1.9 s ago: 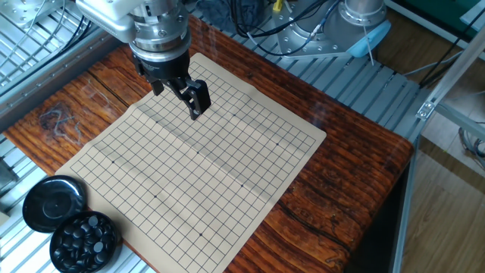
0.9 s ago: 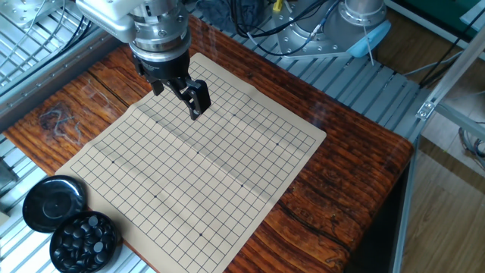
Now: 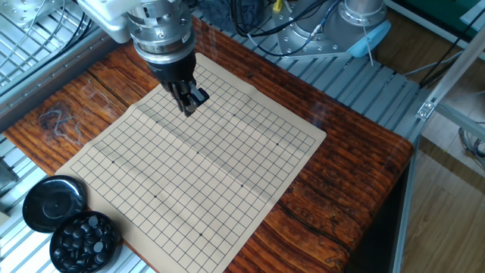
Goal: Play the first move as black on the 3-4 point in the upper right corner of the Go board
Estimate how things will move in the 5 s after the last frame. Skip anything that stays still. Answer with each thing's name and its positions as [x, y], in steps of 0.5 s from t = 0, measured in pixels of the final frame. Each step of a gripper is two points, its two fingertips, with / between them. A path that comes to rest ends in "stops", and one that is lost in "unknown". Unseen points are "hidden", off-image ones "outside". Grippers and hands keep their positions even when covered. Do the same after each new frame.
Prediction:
gripper: [189, 108]/[188, 108] [184, 109]/[184, 109] [185, 108]/[185, 108] [180, 118]/[180, 117] [169, 122]/[167, 121] [148, 131]/[144, 129] [129, 148]/[121, 144] [118, 166]/[109, 162] [118, 174]/[109, 169] [118, 165]/[110, 160] [109, 161]/[101, 156]

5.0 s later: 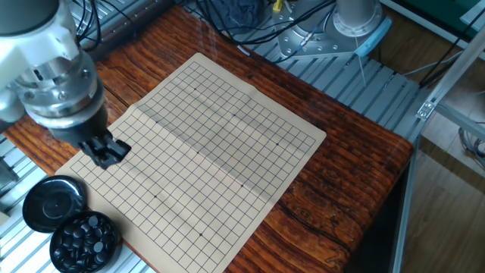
gripper: [109, 162]/[101, 157] [110, 172]/[102, 168] [114, 178]/[106, 173] [118, 181]/[111, 177] [123, 180]/[114, 174] [124, 186]/[112, 176] [108, 193]/[94, 182] [79, 202]/[63, 192] [76, 218]/[59, 209] [79, 227]/[62, 219] [86, 215]/[70, 207]

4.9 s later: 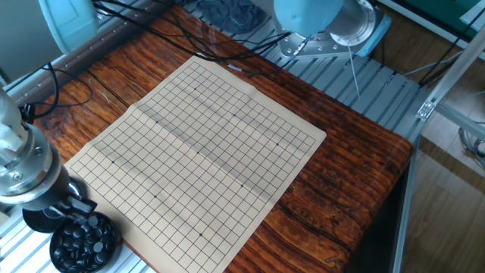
gripper: [85, 218]/[69, 210] [88, 208]/[72, 200] [81, 215]/[65, 208] [86, 227]/[70, 220] [90, 238]/[76, 231] [92, 246]/[78, 240] [87, 259]/[74, 253] [91, 264]/[78, 258] [96, 259]/[82, 254] [93, 260]/[80, 255] [95, 265]/[83, 260]

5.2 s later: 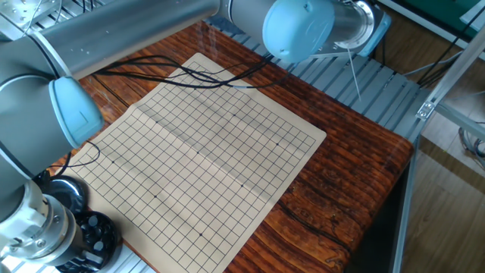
gripper: [97, 266]/[84, 261] [95, 266]/[86, 263] [92, 265]/[88, 264] [91, 264]/[87, 262] [92, 260]/[87, 258] [98, 256]/[94, 255] [107, 253]/[105, 252] [118, 251]/[118, 251] [128, 252]/[128, 252] [131, 252]/[131, 252] [127, 252]/[127, 252]

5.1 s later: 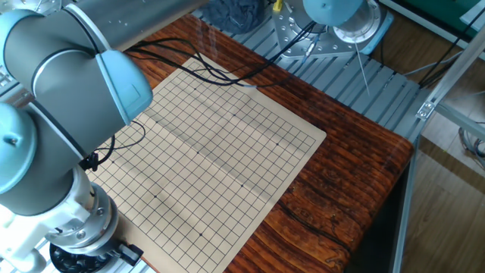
gripper: [127, 252]/[126, 252] [119, 253]/[118, 253] [122, 249]/[121, 248] [133, 239]/[133, 238] [143, 235]/[143, 235] [156, 227]/[155, 227] [169, 233]/[168, 233] [172, 235]/[171, 235] [175, 226]/[174, 226] [163, 214]/[162, 213] [159, 210]/[159, 209]

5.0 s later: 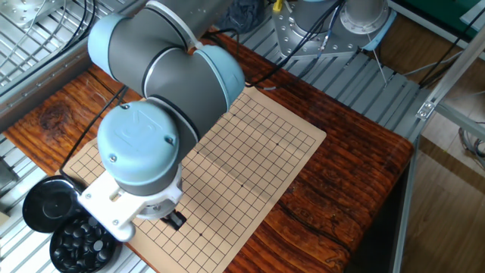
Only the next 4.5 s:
gripper: [160, 210]/[159, 209] [161, 213]/[161, 213] [157, 213]/[156, 213] [141, 206]/[141, 205] [129, 210]/[128, 210] [130, 215]/[129, 215] [146, 224]/[145, 224] [161, 229]/[160, 229] [173, 235]/[172, 235] [177, 238]/[177, 238]

